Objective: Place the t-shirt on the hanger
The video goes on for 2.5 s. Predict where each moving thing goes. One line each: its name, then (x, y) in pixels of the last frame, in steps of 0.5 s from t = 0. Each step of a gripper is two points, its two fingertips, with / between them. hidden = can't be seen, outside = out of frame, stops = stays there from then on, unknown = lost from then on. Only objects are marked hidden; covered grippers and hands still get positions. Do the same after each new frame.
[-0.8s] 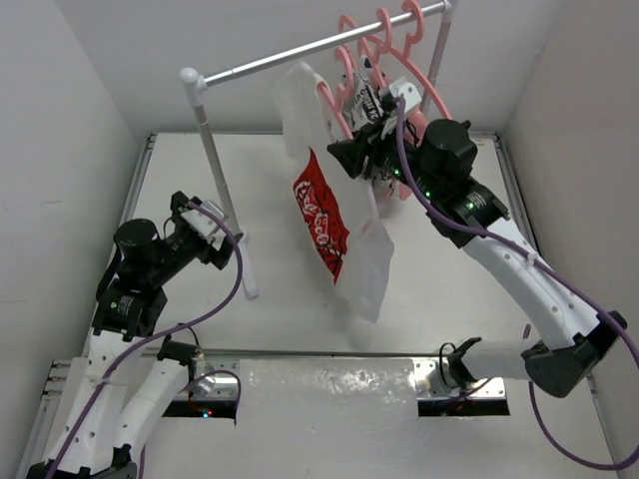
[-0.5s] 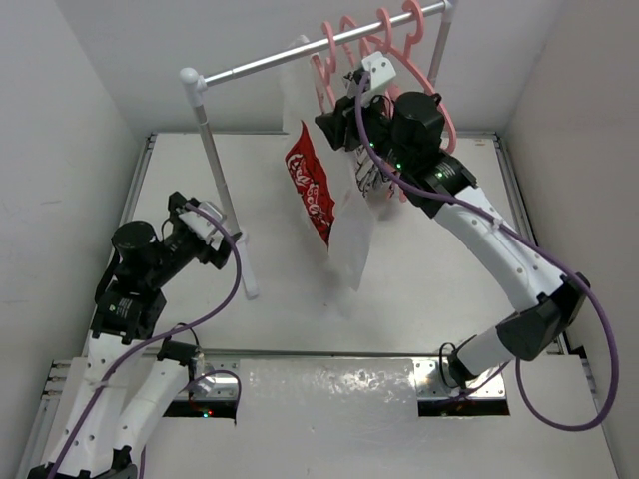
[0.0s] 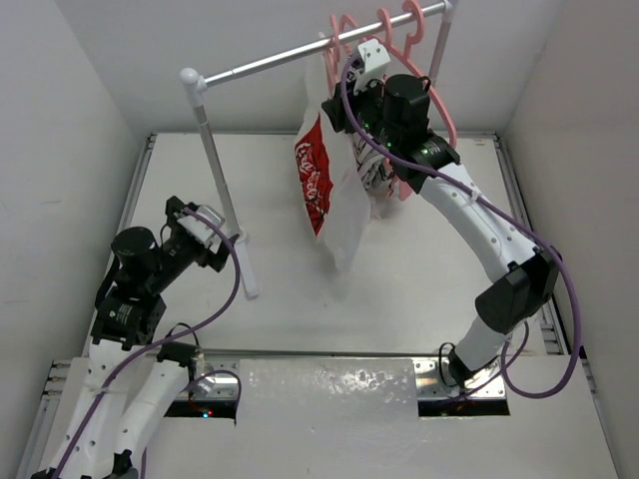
robot's left gripper: (209, 207)/(240, 233) (211, 212)/(241, 239) (217, 223)/(244, 248) (205, 238)/(234, 255) (199, 236)/(229, 250) (195, 236)/(227, 249)
robot's right gripper: (326, 102)/(340, 96) (329, 115)/(346, 107) (355, 144)/(393, 118) (403, 262)/(440, 253) (428, 291)/(465, 301) (438, 283)/(471, 300)

